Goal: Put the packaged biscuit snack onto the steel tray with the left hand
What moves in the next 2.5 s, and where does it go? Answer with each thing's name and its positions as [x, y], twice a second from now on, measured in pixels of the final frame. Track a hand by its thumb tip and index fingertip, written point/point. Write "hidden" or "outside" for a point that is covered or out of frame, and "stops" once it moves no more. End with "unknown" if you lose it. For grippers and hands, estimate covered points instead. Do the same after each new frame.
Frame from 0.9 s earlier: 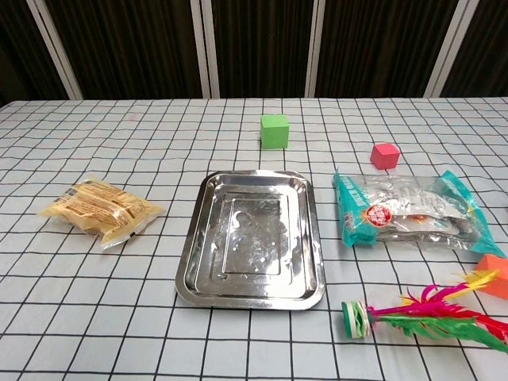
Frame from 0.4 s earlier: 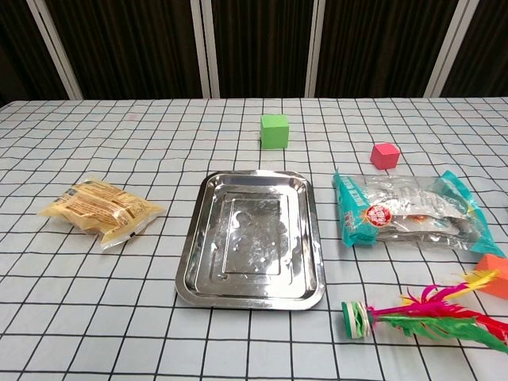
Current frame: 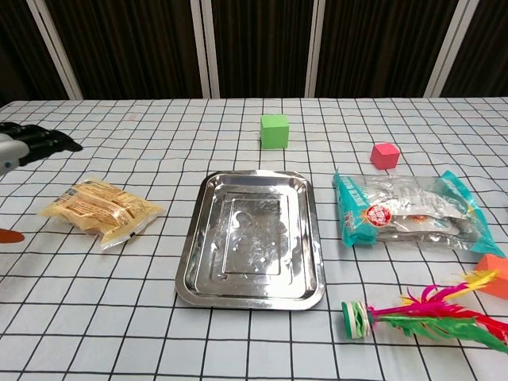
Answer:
yellow packaged biscuit snack: [102, 210] [102, 210] [105, 206] [127, 184] [231, 163] [252, 203]
left robot hand: [23, 237]/[82, 148] [85, 239]/[132, 172] [91, 225]/[131, 170] [113, 198]/[154, 138] [222, 178]/[258, 115] [239, 225]/[284, 151]

